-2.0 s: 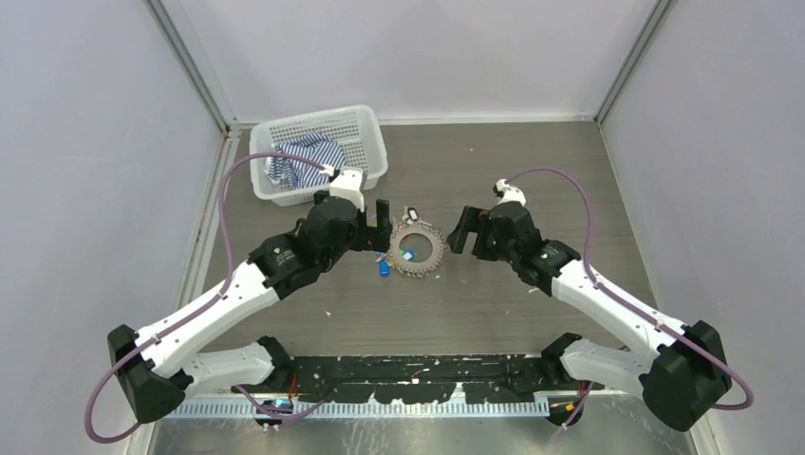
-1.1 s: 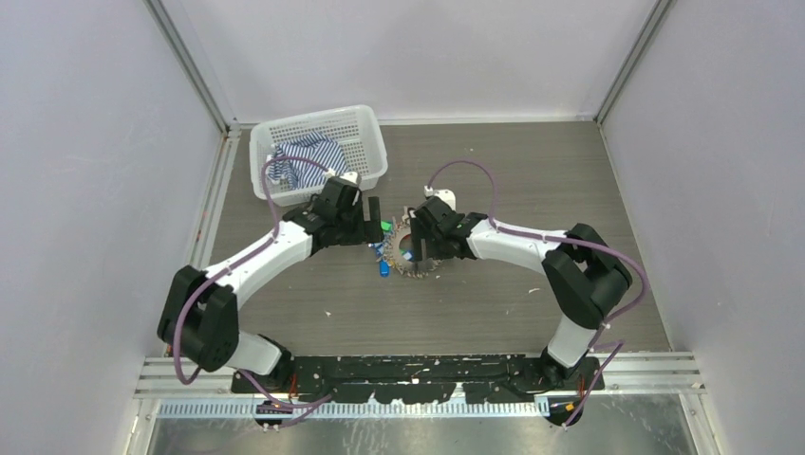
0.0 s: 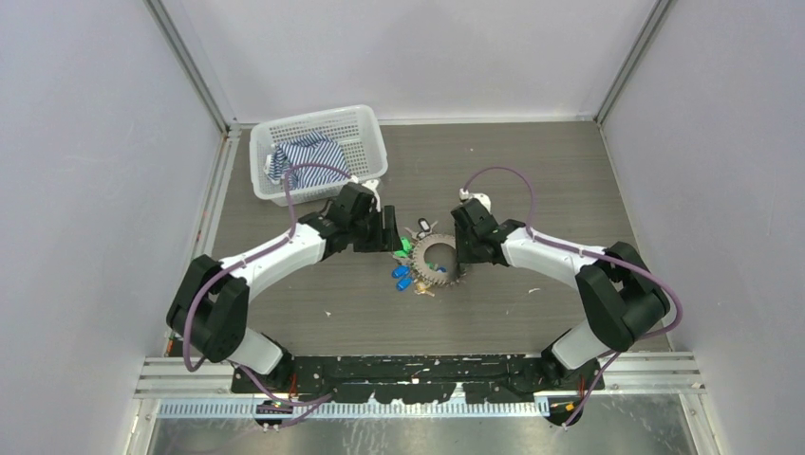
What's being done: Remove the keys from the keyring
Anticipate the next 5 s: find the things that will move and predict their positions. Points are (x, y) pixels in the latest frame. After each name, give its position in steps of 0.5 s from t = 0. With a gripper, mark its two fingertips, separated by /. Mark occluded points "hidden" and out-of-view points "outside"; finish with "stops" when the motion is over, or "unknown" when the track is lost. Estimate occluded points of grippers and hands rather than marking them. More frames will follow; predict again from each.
large metal keyring with tagged keys: (430, 259) (425, 252) (423, 262) (423, 265) (414, 267) (414, 269) (414, 267) (420, 261) (425, 257) stops
robot's left gripper: (381, 248)/(401, 247) (391, 265)/(405, 267) (392, 272)/(402, 275) (376, 274)/(389, 275) (353, 275)/(367, 274) (352, 276)/(365, 275) (365, 278)/(378, 278) (399, 277)/(409, 282) (411, 280)/(420, 287) (411, 266)/(422, 273) (413, 264)/(425, 271)
robot's right gripper: (460, 257)/(470, 256) (448, 245)/(457, 244) (449, 240)/(449, 240) (421, 262)/(431, 259) (412, 286)/(417, 284) (413, 287)/(416, 286) (416, 280)/(416, 280) (423, 268)/(423, 268) (424, 260)/(425, 260) stops

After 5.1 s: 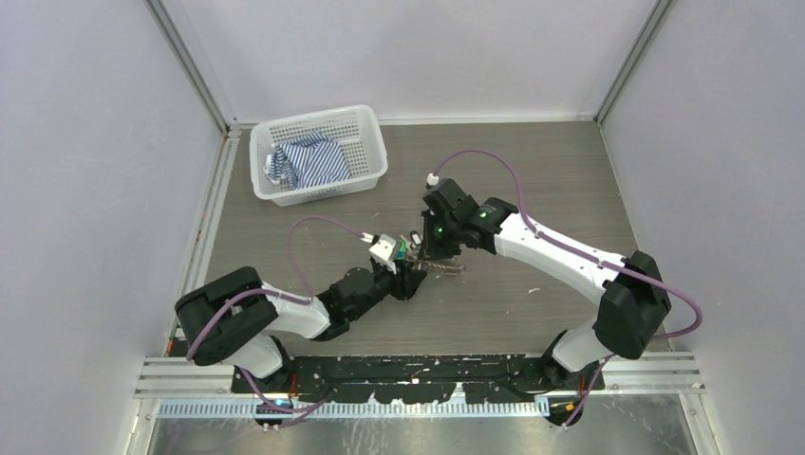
large metal keyring with tagged keys: (429, 259) (433, 264) (436, 272) (431, 269) (426, 265) (423, 267) (420, 268) (419, 268) (418, 268) (422, 270) (426, 276)
robot's left gripper: (414, 263)/(426, 270) (420, 267)/(420, 267) (423, 276)/(423, 276) (421, 270)/(421, 270) (423, 268)/(424, 267) (421, 263)/(421, 263) (420, 264)/(420, 263) (419, 266)/(424, 257) (401, 250)/(412, 243) (396, 272)/(407, 277) (410, 263)/(418, 273)
robot's right gripper: (422, 258)/(422, 258) (427, 260)/(427, 260) (428, 251)/(433, 250) (431, 266)/(452, 260) (423, 286)/(440, 272) (420, 281)/(434, 267) (426, 270)/(431, 265) (430, 268)/(431, 268) stops

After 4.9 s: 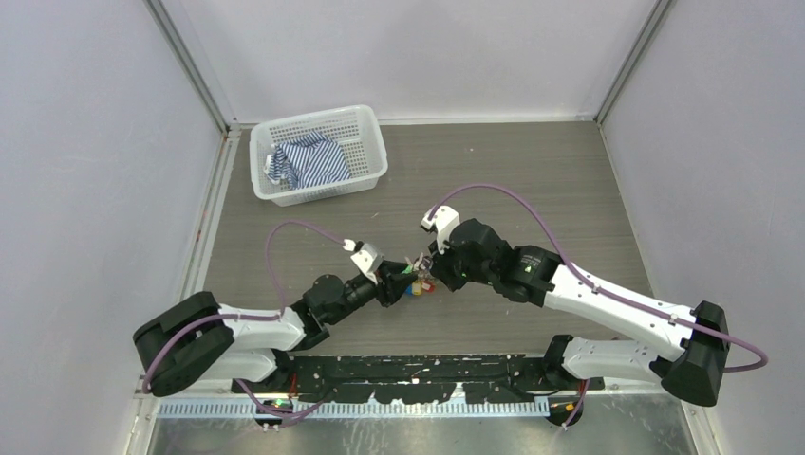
robot's left gripper: (408, 265)/(416, 273) (418, 266)/(424, 276) (421, 268)/(426, 275) (424, 267)/(428, 273) (427, 263)/(429, 267) (426, 257)/(426, 258) (418, 263)/(423, 268) (417, 268)/(422, 275) (424, 266)/(428, 272) (427, 265)/(431, 272) (414, 258)/(419, 265)

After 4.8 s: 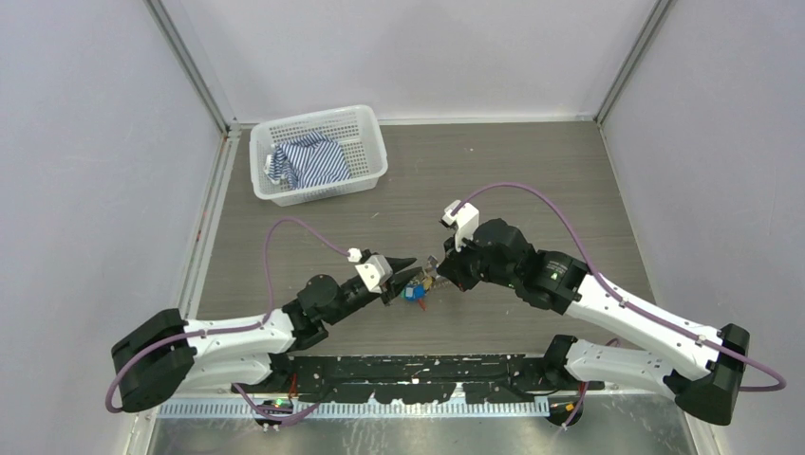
robot's left gripper: (417, 260)/(421, 267) (411, 254)/(416, 260) (416, 247)/(420, 253) (427, 261)/(429, 267) (431, 268)/(432, 274) (434, 270)/(434, 272) (433, 269)/(433, 270) (432, 263)/(433, 266) (426, 263)/(429, 271) (429, 259)/(433, 266) (431, 257)/(434, 266)

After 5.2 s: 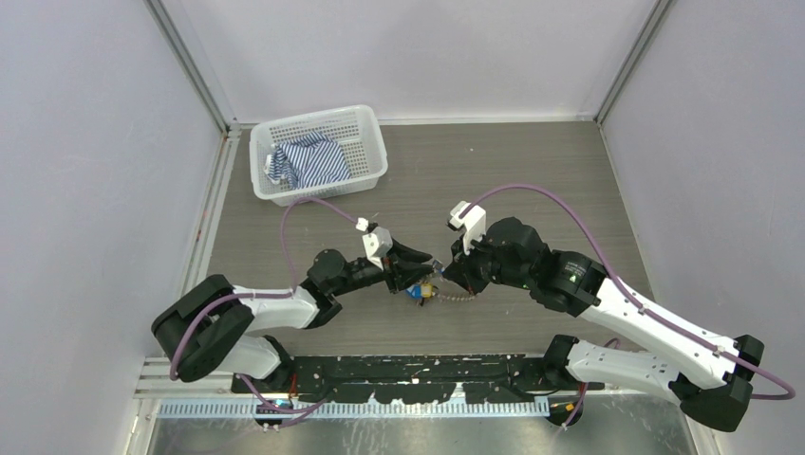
robot's left gripper: (432, 257)/(436, 266) (437, 263)/(438, 267) (439, 267)/(439, 268) (440, 274)/(441, 275) (424, 248)/(430, 255) (428, 251)/(433, 259) (427, 251)/(432, 260) (438, 268)/(442, 275) (428, 262)/(435, 267) (433, 259)/(440, 264) (432, 254)/(439, 259)

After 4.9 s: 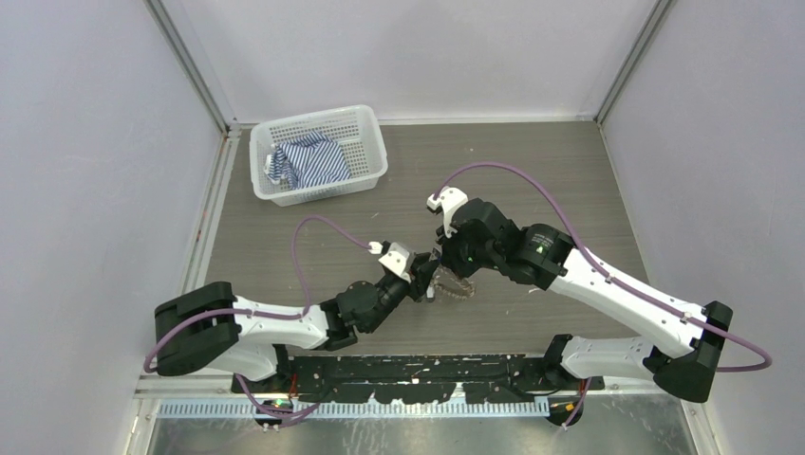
robot's left gripper: (432, 254)/(439, 259) (436, 257)/(436, 257) (435, 265)/(436, 265) (433, 268)/(434, 269) (430, 267)/(430, 268) (426, 266)/(431, 270) (414, 264)/(421, 269) (417, 259)/(426, 265) (428, 256)/(436, 262) (432, 254)/(437, 259) (436, 256)/(437, 257)

